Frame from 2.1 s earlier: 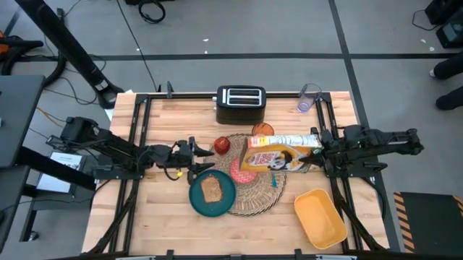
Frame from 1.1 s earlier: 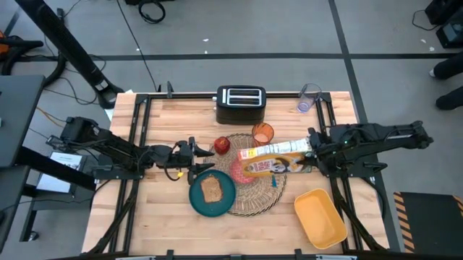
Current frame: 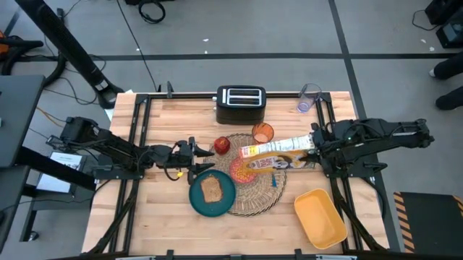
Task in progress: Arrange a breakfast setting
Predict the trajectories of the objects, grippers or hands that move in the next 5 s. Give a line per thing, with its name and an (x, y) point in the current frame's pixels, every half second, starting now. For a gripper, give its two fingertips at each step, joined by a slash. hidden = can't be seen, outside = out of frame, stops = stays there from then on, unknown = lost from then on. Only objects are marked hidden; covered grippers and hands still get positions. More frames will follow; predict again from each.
yellow cereal box: (278, 154) (276, 154) (275, 154) (275, 153) (272, 155) (267, 156) (270, 153) (274, 151) (272, 151) (277, 155) (291, 153)
robot's right gripper: (299, 160)/(297, 149) (297, 162)/(295, 151) (295, 161)/(293, 150) (296, 160)/(294, 149) (295, 159)/(293, 148) (290, 164)/(287, 153) (297, 165)/(294, 154) (299, 158)/(297, 147) (293, 158)/(291, 147) (298, 162)/(295, 150) (309, 160)/(305, 149)

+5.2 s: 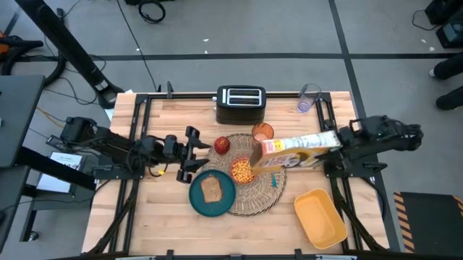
yellow cereal box: (297, 152) (317, 129) (304, 121) (275, 125) (262, 125) (239, 115) (206, 101) (172, 86) (162, 90) (152, 94) (153, 96)
robot's left gripper: (211, 148)/(209, 161) (218, 141)/(217, 154) (227, 139)/(228, 152) (254, 131)/(252, 149) (258, 125)/(255, 142) (253, 125)/(252, 130) (219, 90)/(221, 94) (171, 95)/(174, 96) (153, 105)/(158, 105) (148, 107)/(161, 107) (153, 120)/(166, 121)
robot's right gripper: (314, 159)/(308, 147) (334, 145)/(328, 131) (325, 139)/(322, 125) (291, 139)/(290, 125) (279, 143)/(278, 128) (271, 145)/(271, 124) (267, 146)/(271, 125) (266, 149)/(270, 128) (265, 148)/(269, 128) (270, 145)/(272, 126) (271, 143)/(273, 124)

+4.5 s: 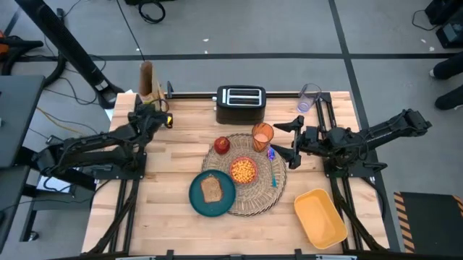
robot's left gripper: (148, 107)/(161, 107) (153, 120)/(166, 121) (178, 141)/(187, 149) (194, 164)/(195, 173) (184, 151)/(184, 152) (181, 153)/(181, 153) (177, 148)/(177, 148) (180, 153)/(180, 153) stops
robot's right gripper: (270, 145)/(272, 126) (271, 143)/(273, 124) (269, 145)/(271, 126) (271, 143)/(271, 134) (281, 128)/(281, 127) (283, 136)/(283, 136) (292, 142)/(292, 142) (288, 141)/(288, 141) (285, 149)/(285, 148) stops

